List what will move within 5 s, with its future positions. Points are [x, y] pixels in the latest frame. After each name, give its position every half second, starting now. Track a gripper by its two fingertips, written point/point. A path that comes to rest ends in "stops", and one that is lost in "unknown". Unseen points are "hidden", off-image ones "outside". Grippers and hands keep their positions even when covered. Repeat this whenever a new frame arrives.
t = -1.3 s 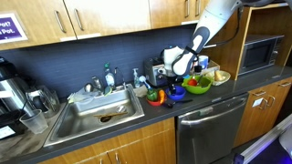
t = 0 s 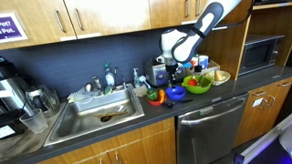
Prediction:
gripper: [172, 84]/[174, 88] [178, 79]/[178, 83] [184, 77]/[183, 80] [188, 78]/[187, 81] [194, 80]/[192, 83] [194, 87]/[192, 90] [192, 89]/[191, 92] [192, 87]/[191, 89] stops

